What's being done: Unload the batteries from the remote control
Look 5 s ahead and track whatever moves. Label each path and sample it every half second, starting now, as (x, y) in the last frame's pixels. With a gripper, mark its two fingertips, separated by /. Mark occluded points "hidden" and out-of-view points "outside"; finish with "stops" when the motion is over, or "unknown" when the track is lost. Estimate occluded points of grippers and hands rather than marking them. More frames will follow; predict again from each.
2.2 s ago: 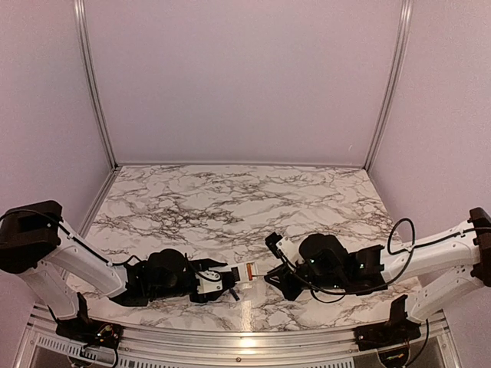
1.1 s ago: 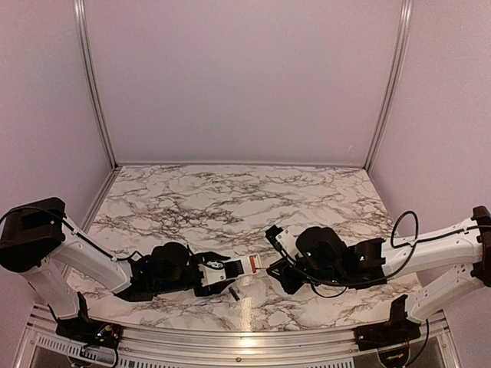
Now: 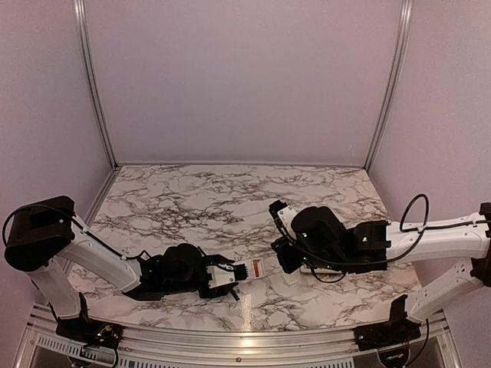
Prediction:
white remote with open battery compartment: (239, 272) (239, 273) (239, 275) (239, 275) (238, 275) (235, 277) (230, 280) (223, 277) (218, 276) stops
orange battery: (256, 268) (256, 269) (256, 272) (256, 273) (255, 273) (253, 274) (249, 277) (241, 274) (236, 272) stops
thin clear screwdriver: (279, 246) (277, 256) (279, 265) (278, 264) (277, 267) (275, 269) (271, 270) (263, 265) (258, 263) stops
robot's left gripper: (232, 262)/(236, 282) (233, 264)/(236, 284) (233, 266)/(236, 286) (233, 267)/(235, 286) (232, 266)/(235, 286) (231, 268)/(233, 288) (226, 271)/(228, 291) (218, 267)/(221, 286) (213, 266)/(216, 285) stops
robot's right gripper: (273, 245)/(276, 243) (271, 257)/(273, 255) (272, 263)/(275, 262) (272, 264)/(274, 263) (272, 267)/(275, 266) (267, 269)/(270, 268) (265, 272)/(267, 271) (255, 268)/(256, 266) (249, 265)/(251, 264) stops

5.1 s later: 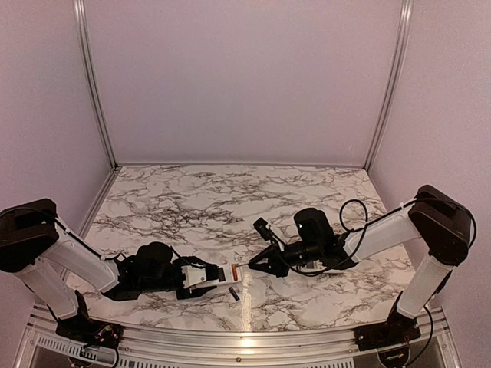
white remote with open battery compartment: (216, 276) (218, 275) (220, 275) (222, 273) (223, 270) (223, 268) (223, 266) (223, 250) (207, 238) (188, 241) (181, 246)
orange battery: (235, 272) (235, 272) (238, 272) (240, 269) (240, 268) (259, 294) (288, 327) (309, 339) (315, 343) stops
thin clear screwdriver: (257, 263) (257, 263) (259, 264) (261, 262) (262, 263) (261, 265) (261, 265) (259, 253) (261, 245) (254, 249) (244, 251)
robot's left gripper: (212, 266)/(215, 285) (212, 266)/(215, 285) (215, 267)/(218, 285) (217, 265)/(220, 282) (219, 261)/(223, 279) (217, 260)/(222, 277) (217, 258)/(222, 275) (216, 245)/(223, 262) (202, 234)/(215, 247) (174, 241)/(189, 249) (168, 246)/(183, 252)
robot's right gripper: (249, 266)/(250, 265) (249, 267)/(250, 266) (251, 269)/(252, 267) (252, 267)/(253, 266) (254, 264)/(256, 263) (255, 270)/(256, 268) (255, 269)/(256, 267) (257, 257)/(259, 255) (260, 242)/(262, 240) (252, 252)/(255, 251) (240, 252)/(242, 251)

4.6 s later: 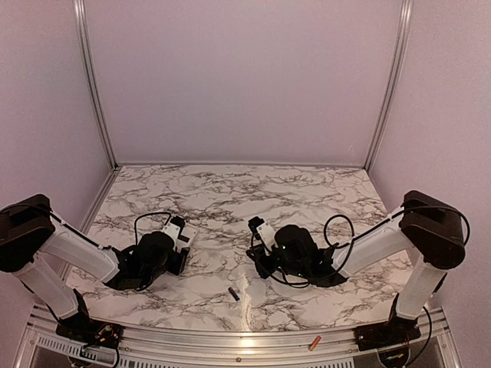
white remote with open battery compartment: (183, 243) (180, 248) (178, 251) stops
thin clear screwdriver: (250, 251) (242, 251) (236, 251) (231, 251) (225, 252) (221, 254) stops
robot's left gripper: (171, 242)/(187, 249) (167, 248)/(183, 254) (164, 247)/(187, 256) (160, 239)/(187, 249) (154, 221)/(183, 229) (156, 215)/(186, 223) (155, 209)/(185, 219) stops
robot's right gripper: (248, 252)/(250, 251) (236, 253)/(238, 251) (231, 253)/(233, 251) (227, 252)/(229, 250) (219, 252)/(222, 250) (214, 254)/(220, 250) (214, 256)/(223, 249) (222, 247)/(246, 228) (261, 266)/(281, 240) (290, 264)/(304, 237) (298, 270)/(310, 244)

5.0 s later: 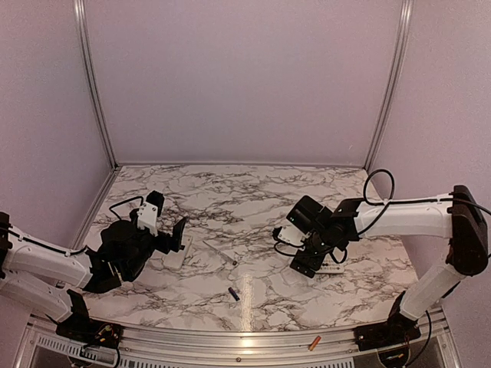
grey-backed remote with display and buttons: (321, 266) (324, 265) (328, 262) (328, 262) (329, 262) (327, 263) (323, 260) (309, 254) (287, 237) (262, 229) (232, 240)
robot's left gripper: (155, 207)/(184, 219) (154, 207)/(184, 219) (154, 207)/(184, 219) (154, 207)/(184, 220) (154, 207)/(184, 220) (154, 207)/(184, 220) (155, 207)/(184, 220) (161, 208)/(189, 223) (167, 211)/(193, 229) (180, 217)/(202, 243) (197, 231)/(206, 268)
robot's right gripper: (298, 269)/(310, 243) (304, 274)/(315, 249) (307, 265)/(315, 249) (307, 265)/(315, 249) (312, 266)/(319, 252) (311, 265)/(318, 253) (308, 259)/(315, 247) (295, 250)/(302, 237) (272, 236)/(279, 222) (258, 224)/(265, 210) (226, 246)/(228, 227)

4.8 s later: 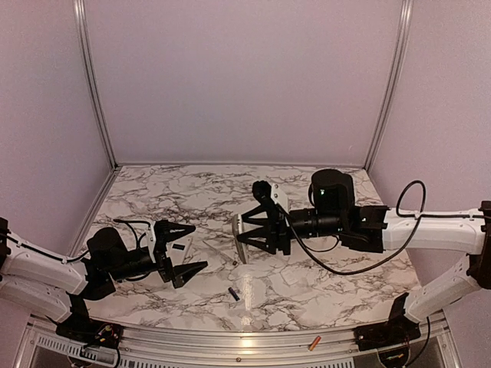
grey-backed remote with display and buttons: (240, 238) (217, 243) (205, 245) (203, 243) (202, 239) (199, 233) (198, 230) (217, 241) (229, 257) (231, 264) (231, 263)
robot's left gripper: (194, 228)/(206, 263) (202, 239)/(206, 277) (207, 243)/(209, 276) (209, 248)/(211, 265) (209, 240)/(212, 258) (209, 242)/(210, 259) (208, 239)/(209, 259) (200, 227)/(206, 261) (198, 224)/(205, 251) (201, 226)/(209, 248) (213, 226)/(222, 248)
robot's right gripper: (238, 238)/(241, 221) (214, 246)/(214, 225) (205, 246)/(205, 227) (202, 244)/(202, 225) (201, 247)/(202, 220) (195, 255)/(195, 235) (193, 252)/(193, 235) (217, 258)/(217, 238) (228, 280)/(225, 260) (227, 285)/(224, 267) (229, 281)/(227, 265)

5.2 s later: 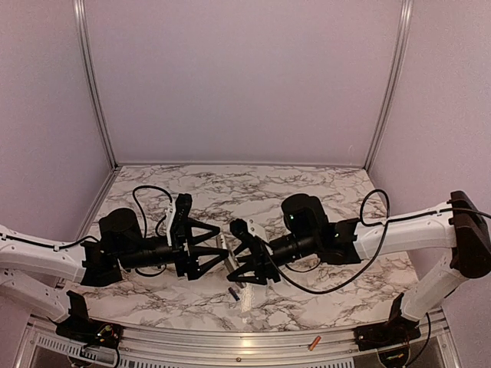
grey-backed remote with display and buttons: (232, 261) (228, 255) (228, 249) (215, 227) (208, 219) (206, 219) (200, 219) (200, 221) (202, 225) (212, 232) (227, 245)
robot's left gripper: (219, 231)/(228, 254) (229, 247)/(232, 260) (227, 241)/(233, 253) (209, 221)/(218, 224) (201, 216)/(211, 215) (199, 217)/(208, 216) (195, 218)/(203, 216) (193, 219)/(201, 218) (187, 218)/(202, 216) (176, 213)/(199, 222) (181, 221)/(204, 249)
robot's right gripper: (229, 277)/(228, 262) (226, 272)/(225, 256) (229, 266)/(232, 241) (227, 260)/(239, 229) (217, 263)/(233, 234) (208, 245)/(223, 223) (203, 232)/(208, 225) (202, 233)/(206, 227) (203, 240)/(207, 233) (225, 229)/(229, 224) (254, 249)/(258, 244)

